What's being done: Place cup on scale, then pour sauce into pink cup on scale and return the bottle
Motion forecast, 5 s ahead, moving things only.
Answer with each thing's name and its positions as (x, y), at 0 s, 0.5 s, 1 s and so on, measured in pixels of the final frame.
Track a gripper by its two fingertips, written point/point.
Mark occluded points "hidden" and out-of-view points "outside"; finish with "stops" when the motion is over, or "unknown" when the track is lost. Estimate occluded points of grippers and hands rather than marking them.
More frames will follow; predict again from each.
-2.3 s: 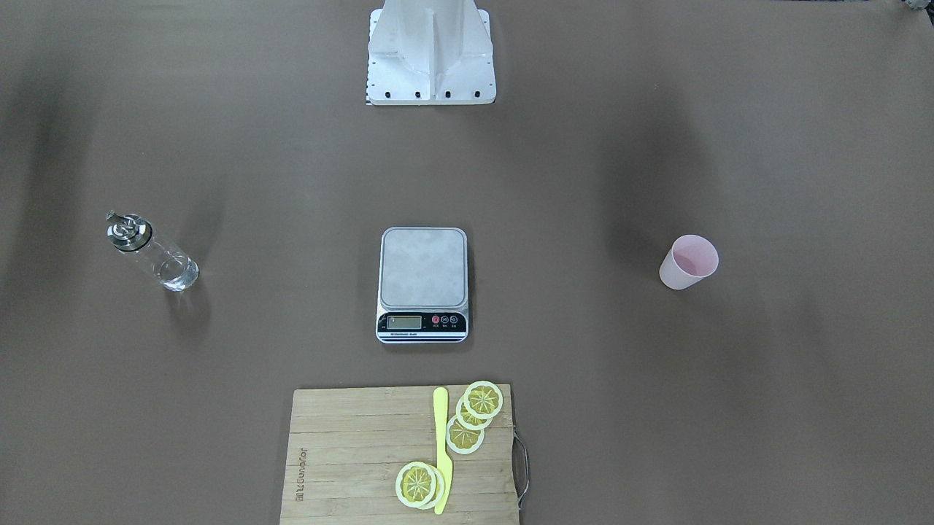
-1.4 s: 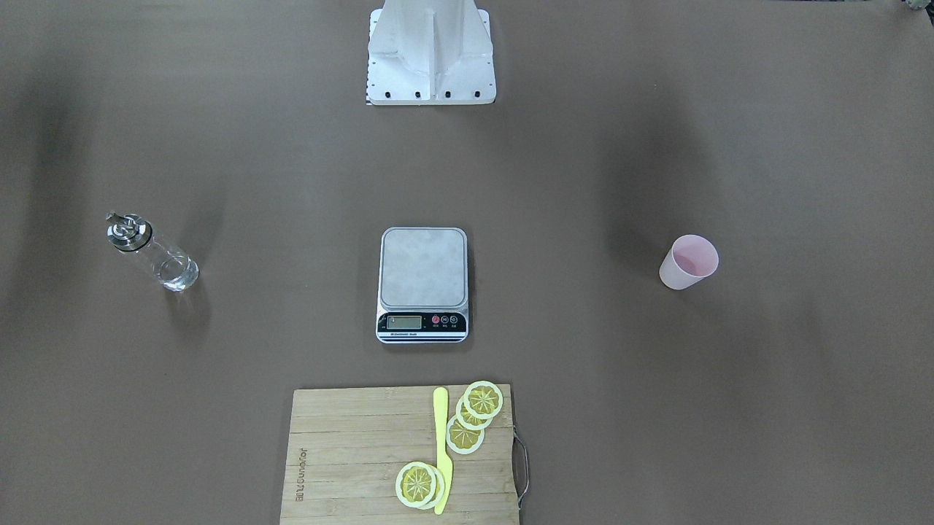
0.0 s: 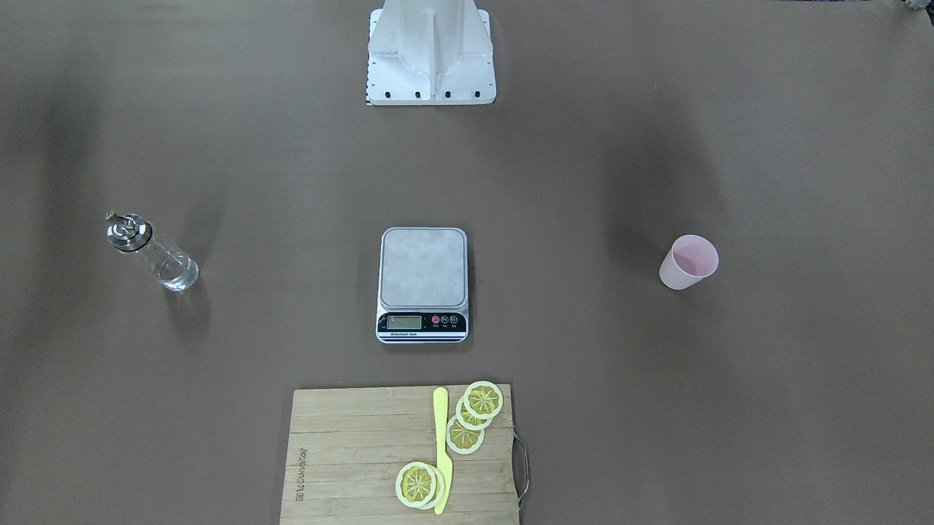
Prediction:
robot's left gripper: outside outside outside (931, 243)/(869, 212) (833, 271)/(786, 234) (789, 286)/(749, 247) (762, 295)/(726, 255) (753, 296)/(720, 256) (744, 293)/(712, 253) (723, 286)/(694, 245) (721, 271)/(695, 229)

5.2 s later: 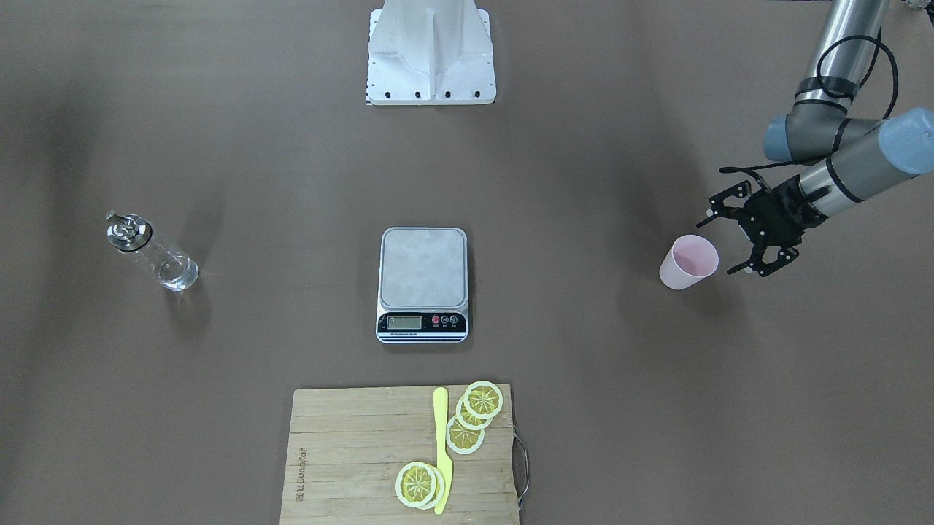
robot's left gripper: (727, 270)/(700, 228) (748, 271)/(717, 229) (749, 275)/(718, 232) (719, 277)/(689, 236) (707, 275)/(679, 233) (705, 275)/(678, 234) (705, 276)/(677, 236) (703, 278)/(676, 237) (702, 277)/(673, 237) (695, 277)/(670, 241) (690, 274)/(670, 246)

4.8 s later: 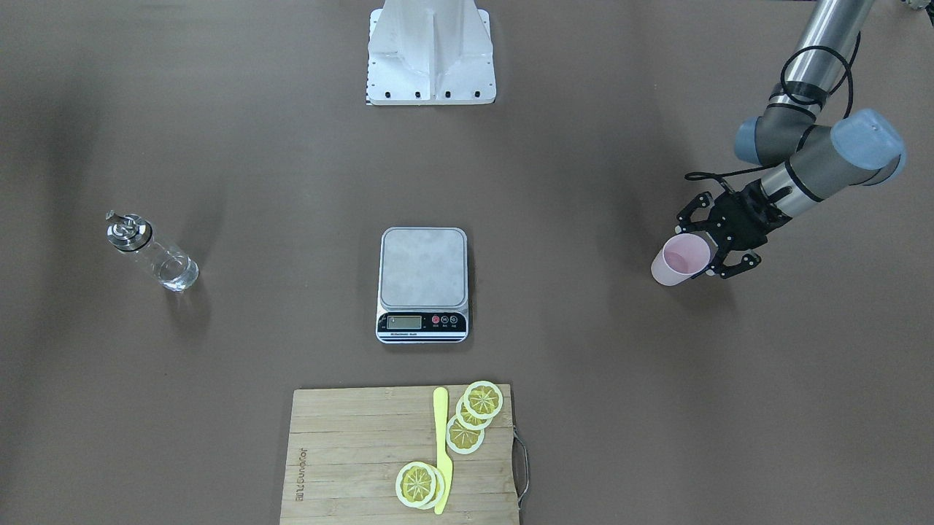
pink plastic cup: (682, 260) (667, 262) (653, 264) (620, 262) (543, 249) (498, 247) (456, 246) (423, 245) stops
robot's left gripper: (691, 275)/(670, 245) (690, 274)/(669, 245) (676, 276)/(656, 246) (636, 284)/(618, 251) (550, 268)/(536, 234) (463, 260)/(449, 226) (434, 258)/(420, 225) (438, 265)/(423, 233) stops

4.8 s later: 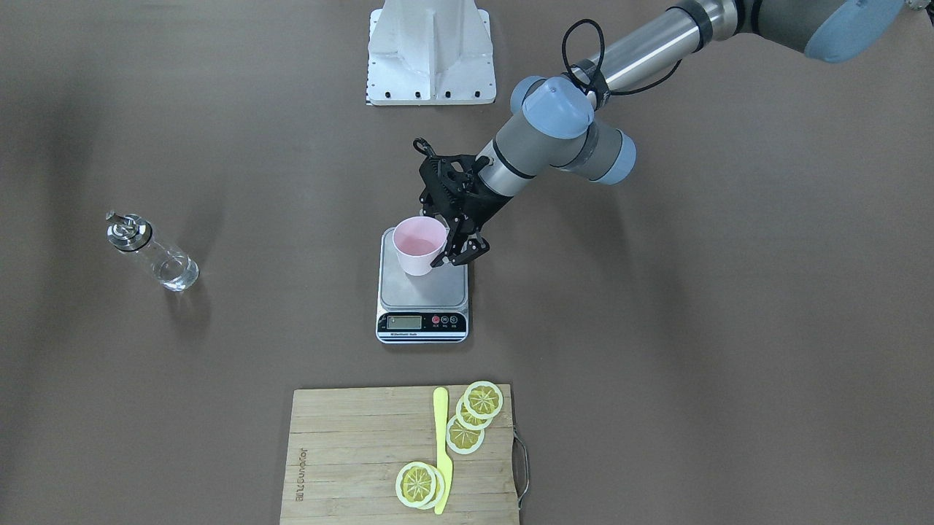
robot's left gripper: (434, 262)/(419, 231) (438, 265)/(422, 234) (438, 265)/(422, 232) (442, 268)/(420, 225) (431, 255)/(409, 210) (427, 244)/(400, 197) (495, 280)/(454, 236) (653, 285)/(598, 247) outside/(862, 247) outside outside
robot's right gripper: outside outside outside outside outside outside outside outside outside outside (7, 212)/outside

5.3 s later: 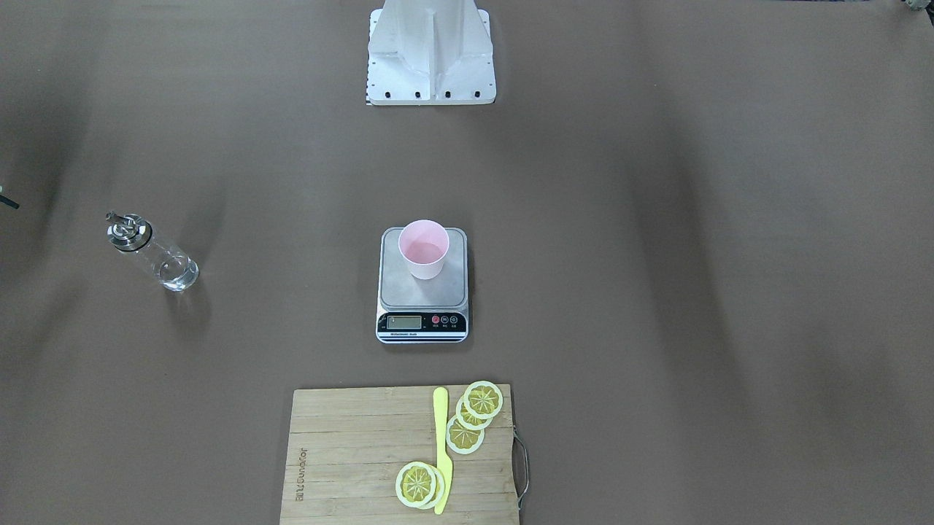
robot's right gripper: (16, 209)/outside (42, 210)/(5, 263) (83, 222)/(49, 274) (125, 226)/(91, 275) (140, 234)/(106, 281) (153, 241)/(119, 288) (148, 238)/(116, 285) (148, 235)/(116, 282) (162, 237)/(132, 284) (170, 238)/(141, 285) (174, 237)/(146, 285)

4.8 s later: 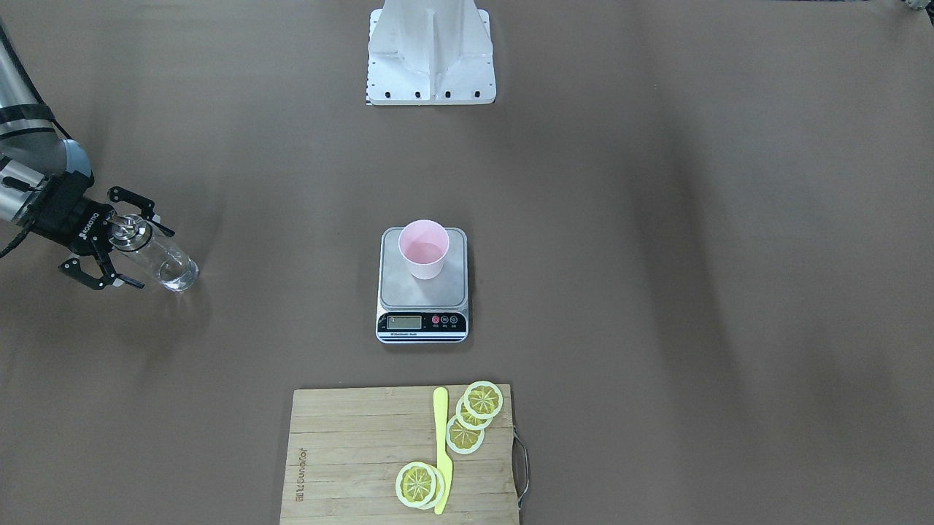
glass sauce bottle with metal spout: (153, 254) (153, 254) (154, 254) (155, 254) (158, 253) (159, 253) (159, 253) (165, 250) (171, 248) (185, 243) (206, 237)
robot's right gripper: (172, 238)/(144, 285) (175, 237)/(147, 284) (177, 245)/(158, 278) (179, 245)/(160, 278) (180, 246)/(161, 279) (184, 244)/(164, 278) (182, 244)/(161, 278) (186, 243)/(164, 278) (197, 240)/(172, 275) (207, 244)/(180, 279) (232, 237)/(203, 270)

